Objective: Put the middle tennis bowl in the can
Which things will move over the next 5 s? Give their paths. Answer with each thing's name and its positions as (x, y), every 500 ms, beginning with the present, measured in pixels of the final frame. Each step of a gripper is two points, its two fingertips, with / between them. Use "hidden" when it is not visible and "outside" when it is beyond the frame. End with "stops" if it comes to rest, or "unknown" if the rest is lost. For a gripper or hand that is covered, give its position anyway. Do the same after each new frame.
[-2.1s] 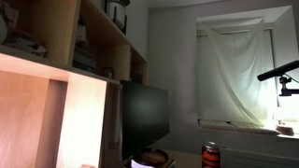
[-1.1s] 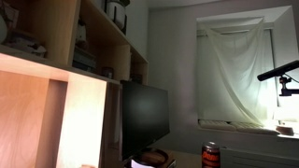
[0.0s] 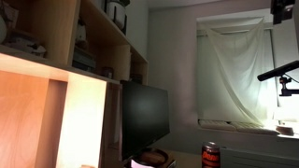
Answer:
gripper: (275, 25)/(285, 20) (237, 14)/(245, 12) (232, 32)/(248, 30) (229, 36)/(246, 34) (225, 41)/(242, 39) (189, 65)/(208, 67) (160, 80)/(176, 85) (164, 100)/(185, 102) (181, 114)/(206, 112) (180, 113)/(206, 110) (186, 143)/(213, 141)

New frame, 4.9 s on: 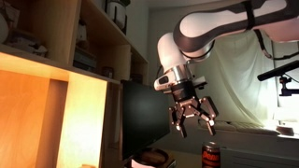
gripper: (185, 136)/(211, 134) outside outside outside outside outside outside outside outside outside outside

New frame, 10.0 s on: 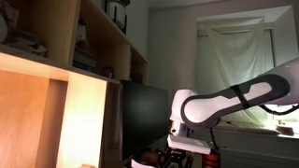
yellow tennis ball: hidden (164, 166) hidden hidden hidden hidden hidden hidden hidden hidden (185, 153)
Penn tennis ball can: (211, 162) (211, 162) (211, 162) (207, 161) (205, 160) hidden hidden (205, 160) stops
gripper: outside outside outside outside outside outside outside outside outside outside (190, 159)/(188, 153)

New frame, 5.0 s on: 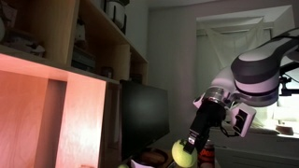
yellow tennis ball: (185, 153) (183, 157) (185, 160) (184, 162) (182, 163) (183, 159) (185, 145) (187, 131) (193, 126) (196, 125) (198, 126)
gripper: (190, 159)/(188, 153) (191, 166)/(184, 158) outside/(185, 159) outside/(183, 161) outside/(183, 164) outside/(183, 165) (189, 160)/(181, 154) (193, 138)/(186, 132) (198, 127)/(191, 121) (205, 135)/(197, 130) (205, 133)/(196, 129)

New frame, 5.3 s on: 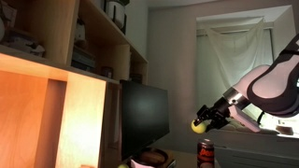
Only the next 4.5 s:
yellow tennis ball: (199, 126) (201, 128) (203, 130) (206, 134) (206, 135) (206, 135) (205, 135) (197, 131) (198, 130) (199, 131)
gripper: (204, 130)/(196, 125) (208, 131)/(198, 126) (209, 133)/(199, 129) (212, 138)/(201, 133) (213, 140)/(202, 135) (212, 139)/(201, 133) (213, 141)/(202, 135) (202, 134)/(192, 127) (203, 135)/(193, 128) (205, 136)/(195, 129)

